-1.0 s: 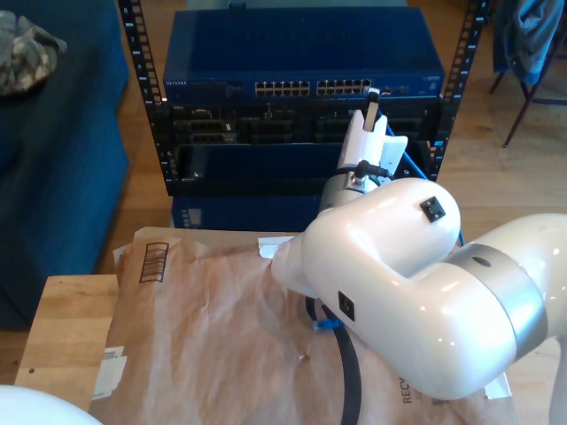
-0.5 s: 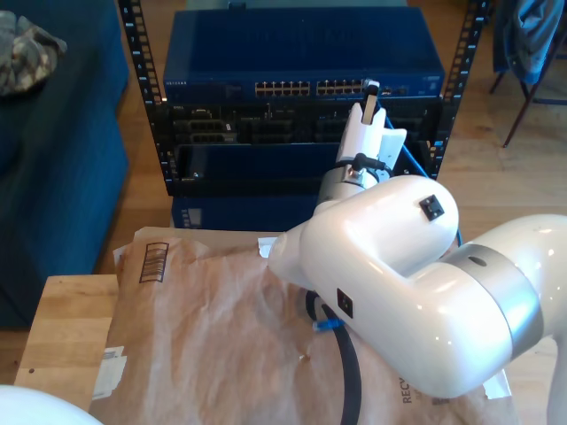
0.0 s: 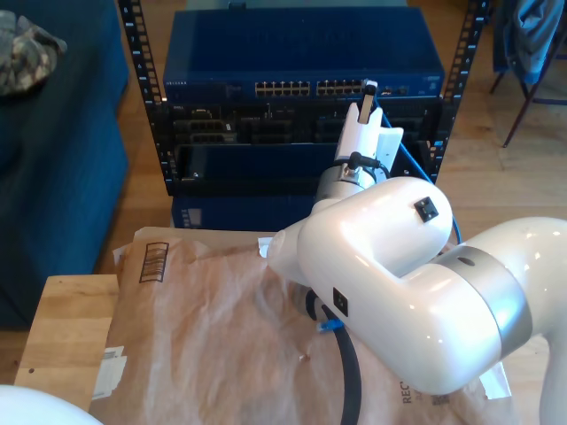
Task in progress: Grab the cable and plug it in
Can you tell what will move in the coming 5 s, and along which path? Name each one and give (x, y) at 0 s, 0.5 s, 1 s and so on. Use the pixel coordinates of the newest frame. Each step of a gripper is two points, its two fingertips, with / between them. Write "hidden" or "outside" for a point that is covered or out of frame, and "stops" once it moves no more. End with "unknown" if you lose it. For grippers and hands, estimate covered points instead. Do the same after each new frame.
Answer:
blue ethernet cable: (415, 236) (418, 236) (417, 236) (417, 238) (418, 243) (419, 248) (414, 259) (407, 271) stops
robot's right gripper: (368, 91)/(368, 96) (372, 93)/(371, 98) (370, 94)/(370, 98) (370, 97)/(369, 101) (365, 87)/(364, 92) (363, 92)/(362, 99) (378, 103)/(373, 141) (388, 113)/(406, 155) outside outside outside

